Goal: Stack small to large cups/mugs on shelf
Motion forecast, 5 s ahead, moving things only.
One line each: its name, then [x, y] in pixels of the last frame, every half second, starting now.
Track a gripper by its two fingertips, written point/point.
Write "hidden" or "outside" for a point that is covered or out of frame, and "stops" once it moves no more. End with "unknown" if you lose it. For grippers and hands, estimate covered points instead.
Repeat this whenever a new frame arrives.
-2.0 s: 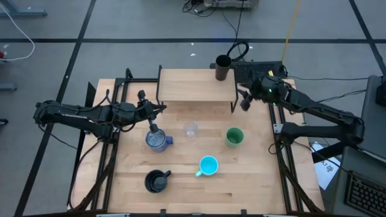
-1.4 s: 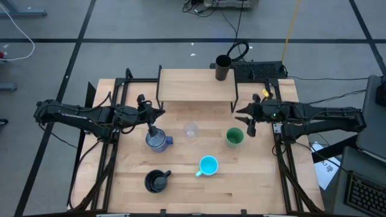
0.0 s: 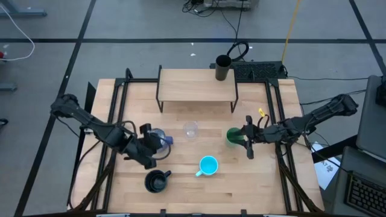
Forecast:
robot's left gripper: [162, 146]/[162, 147] [163, 149]/[163, 150] [164, 147]/[164, 148] [172, 138]/[172, 139] [176, 134]/[175, 141] [173, 131]/[173, 142] [172, 128]/[171, 140] [173, 132]/[172, 143] [172, 133]/[171, 145] [170, 135]/[169, 142] [172, 135]/[171, 139]

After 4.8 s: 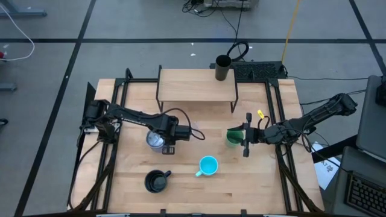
blue lidded travel mug: [157, 140] [157, 140] [158, 140] [158, 140] [158, 140] [157, 140] [156, 139] [157, 136] [161, 130] [166, 124] [173, 121]
robot's left gripper: [172, 135]/[171, 139] [172, 133]/[172, 138] [172, 131]/[173, 136] [171, 130]/[172, 138] [170, 130]/[172, 138] [169, 132]/[170, 138] [168, 134]/[169, 138] [169, 131]/[169, 135] [176, 127]/[176, 131] [183, 122]/[182, 127] [186, 124]/[183, 128]
robot's right gripper: [227, 135]/[227, 130] [227, 135]/[227, 130] [227, 135]/[227, 130] [227, 135]/[227, 130] [227, 136]/[227, 131] [227, 137]/[227, 132] [227, 137]/[227, 131] [219, 135]/[220, 130] [217, 132]/[218, 127] [203, 135]/[205, 126] [195, 141]/[196, 131]

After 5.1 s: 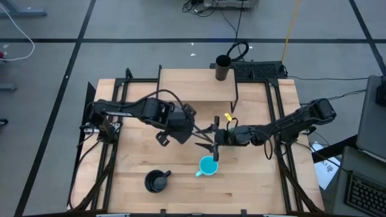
blue lidded travel mug: [174, 120] [182, 120] [185, 119] [188, 119] [188, 118] [188, 120] [188, 122] [190, 121] [188, 120] [192, 121] [198, 115]
robot's left gripper: [186, 126]/[183, 129] [190, 131]/[187, 133] [193, 131]/[190, 133] [196, 129]/[191, 133] [197, 123]/[191, 131] [195, 126]/[190, 134] [197, 131]/[194, 135] [200, 130]/[199, 130] [200, 129]/[199, 129] [204, 130]/[204, 130] [204, 124]/[204, 125]
robot's right gripper: [195, 142]/[195, 132] [194, 141]/[193, 132] [194, 138]/[193, 136] [194, 138]/[194, 137] [193, 137]/[193, 137] [193, 137]/[193, 137] [194, 140]/[194, 140] [194, 140]/[194, 140] [194, 139]/[194, 138] [197, 143]/[195, 137] [196, 142]/[195, 141]

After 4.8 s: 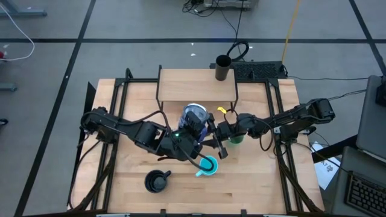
blue lidded travel mug: [194, 119] [204, 108] [213, 98] [223, 88] [230, 84] [234, 86] [234, 86] [231, 88] [229, 89] [227, 90] [224, 91]
robot's left gripper: [204, 125]/[204, 125] [204, 123]/[203, 125] [199, 118]/[199, 125] [196, 101]/[199, 107] [203, 94]/[207, 100] [206, 94]/[209, 100] [211, 89]/[217, 100] [218, 94]/[223, 105] [220, 96]/[222, 105] [220, 100]/[221, 104] [220, 101]/[221, 106]
robot's right gripper: [196, 143]/[195, 139] [195, 140]/[195, 139] [199, 121]/[199, 120] [209, 101]/[210, 100] [215, 94]/[215, 94] [219, 97]/[219, 96] [219, 96]/[219, 95] [217, 98]/[218, 98] [215, 100]/[215, 100] [214, 102]/[214, 102] [213, 104]/[213, 104]

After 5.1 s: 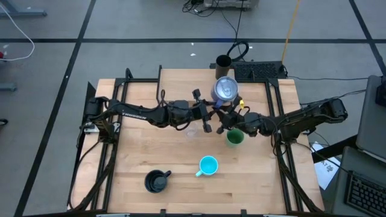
blue lidded travel mug: [224, 92] [215, 92] [210, 90] [203, 87] [201, 78] [201, 69] [201, 59] [200, 65] [197, 67] stops
robot's left gripper: [220, 102]/[221, 106] [220, 102]/[221, 106] [217, 105]/[218, 107] [211, 105]/[211, 105] [196, 83]/[196, 83] [205, 74]/[205, 74] [206, 73]/[206, 73] [204, 73]/[204, 73] [208, 75]/[208, 76] [205, 72]/[205, 73] [208, 71]/[208, 71]
robot's right gripper: [212, 106]/[213, 104] [211, 110]/[214, 104] [215, 112]/[217, 106] [222, 119]/[225, 113] [229, 126]/[231, 119] [235, 126]/[237, 119] stops

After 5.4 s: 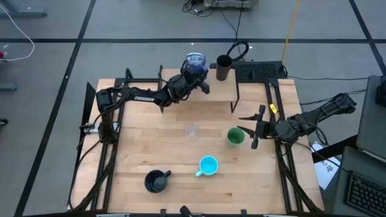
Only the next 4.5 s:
robot's left gripper: [208, 70]/[208, 71] [209, 72]/[209, 72] [209, 74]/[210, 75] [209, 75]/[211, 77] [209, 77]/[212, 81] [207, 80]/[210, 83] [201, 84]/[205, 89] [198, 93]/[200, 98] [188, 93]/[191, 99] [187, 97]/[190, 102]
robot's right gripper: [237, 126]/[238, 119] [237, 125]/[238, 119] [237, 125]/[238, 119] [237, 125]/[238, 119] [237, 125]/[238, 119] [237, 126]/[238, 119] [237, 126]/[238, 119] [236, 125]/[237, 119] [224, 111]/[226, 106] [210, 99]/[211, 98]

